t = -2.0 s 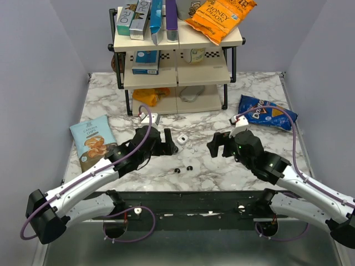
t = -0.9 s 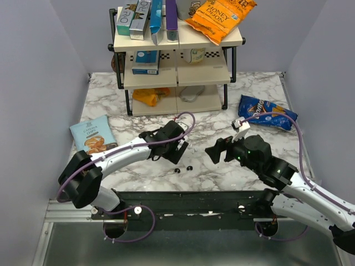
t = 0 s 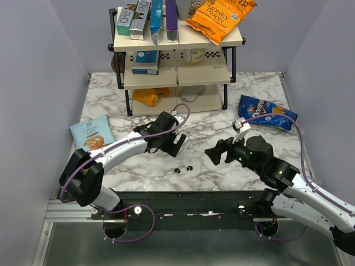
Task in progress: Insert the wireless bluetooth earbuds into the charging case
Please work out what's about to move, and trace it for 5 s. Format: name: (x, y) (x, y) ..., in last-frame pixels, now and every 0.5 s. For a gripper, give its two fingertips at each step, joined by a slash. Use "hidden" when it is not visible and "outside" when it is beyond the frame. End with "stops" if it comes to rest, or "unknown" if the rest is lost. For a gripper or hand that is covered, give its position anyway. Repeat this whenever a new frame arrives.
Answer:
black charging case: hidden hidden hidden hidden hidden hidden (177, 149) (180, 149) (184, 150) (185, 152) (184, 153)
robot's left gripper: (163, 143)/(178, 152) (165, 148)/(179, 157) (165, 146)/(178, 155) (164, 145)/(176, 153) (166, 146)/(176, 153) (167, 139)/(178, 146) (173, 146)/(183, 155) (183, 146)/(193, 158) (182, 145)/(193, 157) (183, 147)/(193, 159) (181, 149)/(191, 161)
robot's right gripper: (206, 150)/(221, 142) (206, 150)/(220, 143) (206, 150)/(221, 143) (206, 150)/(221, 143) (207, 150)/(222, 142) (208, 148)/(222, 140) (205, 143)/(221, 135) (197, 153)/(210, 143) (191, 155)/(204, 145) (185, 153)/(198, 144) (186, 151)/(199, 143)

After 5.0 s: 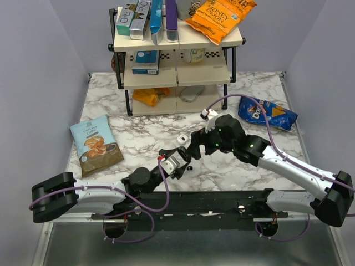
black charging case: (184, 154) (184, 153) (184, 153) (185, 152) (188, 145) stops
robot's left gripper: (181, 149)/(191, 161) (181, 149)/(191, 160) (181, 150)/(192, 161) (181, 149)/(191, 160) (185, 154)/(185, 154) (177, 152)/(180, 154) (172, 138)/(189, 142) (175, 133)/(191, 129) (173, 142)/(189, 136) (174, 141)/(188, 135) (175, 139)/(187, 134)
robot's right gripper: (186, 151)/(199, 143) (185, 153)/(197, 144) (185, 154)/(197, 145) (186, 151)/(200, 143) (187, 151)/(200, 143) (190, 152)/(204, 144) (197, 150)/(213, 145) (200, 147)/(216, 143) (206, 143)/(222, 138) (209, 146)/(225, 140) (209, 147)/(225, 142)

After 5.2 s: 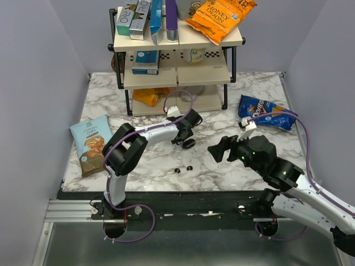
robot's left gripper: (176, 139)/(186, 135) (177, 138)/(186, 134) (175, 124)/(185, 124) (181, 151)/(188, 161) (184, 147)/(191, 157) (184, 147)/(191, 157) (185, 149)/(192, 160) stops
robot's right gripper: (209, 147)/(225, 142) (210, 147)/(226, 141) (210, 139)/(227, 133) (201, 142)/(215, 132) (193, 152)/(206, 142) (187, 154)/(199, 144) (185, 154)/(197, 144) (186, 152)/(199, 142) (187, 151)/(201, 141) (190, 149)/(203, 139) (187, 150)/(195, 144)

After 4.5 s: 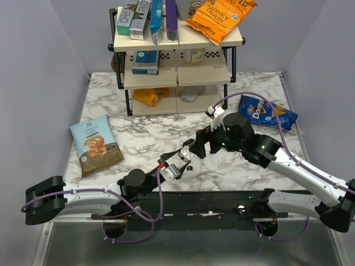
white charging case: (185, 154) (185, 154) (185, 154) (185, 154) (188, 151) (193, 149) (193, 154) (192, 156) (192, 157) (190, 157) (182, 155)
robot's left gripper: (183, 150)/(191, 161) (183, 150)/(191, 160) (183, 149)/(191, 160) (183, 149)/(191, 159) (181, 143)/(195, 160) (180, 144)/(194, 160) (193, 151)/(195, 168) (197, 157)/(197, 167) (197, 157)/(197, 166) (197, 160)/(197, 164) (188, 156)/(189, 160)
robot's right gripper: (190, 149)/(203, 139) (187, 150)/(195, 144) (186, 150)/(192, 145) (188, 148)/(188, 148) (192, 145)/(192, 145) (197, 143)/(197, 143) (195, 145)/(195, 145) (194, 148)/(194, 148) (194, 149)/(194, 149) (193, 151)/(194, 148) (194, 144)/(206, 128)

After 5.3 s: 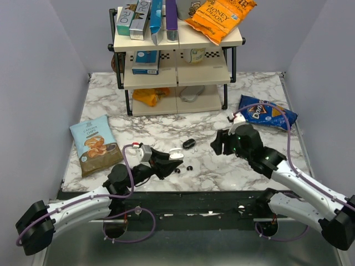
robot's left gripper: (181, 156)/(183, 160) (179, 156)/(181, 159) (173, 154)/(176, 157) stops
robot's right gripper: (211, 144)/(222, 141) (210, 152)/(216, 151) (205, 149)/(211, 147) (206, 151)/(215, 149) (208, 150)/(216, 148) (208, 151)/(214, 149) (208, 148)/(215, 147) (207, 148)/(216, 147) (209, 149)/(217, 148) (211, 150)/(219, 148) (210, 151)/(215, 149)

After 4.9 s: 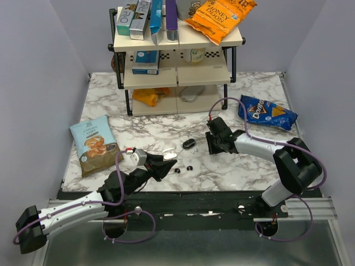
white charging case: (170, 154) (170, 154) (171, 152) (176, 146) (181, 139) (194, 121) (200, 114) stops
robot's left gripper: (174, 156)/(177, 159) (174, 156)/(177, 159) (174, 156)/(176, 160) (175, 157)/(177, 160) (185, 139)/(189, 143) (199, 119)/(203, 123) (205, 113)/(208, 118) stops
robot's right gripper: (210, 151)/(215, 149) (210, 150)/(212, 150) (204, 149)/(207, 150) (207, 139)/(209, 139) (209, 109)/(211, 108) (216, 107)/(218, 106) (211, 108)/(213, 106) (206, 107)/(208, 105) stops

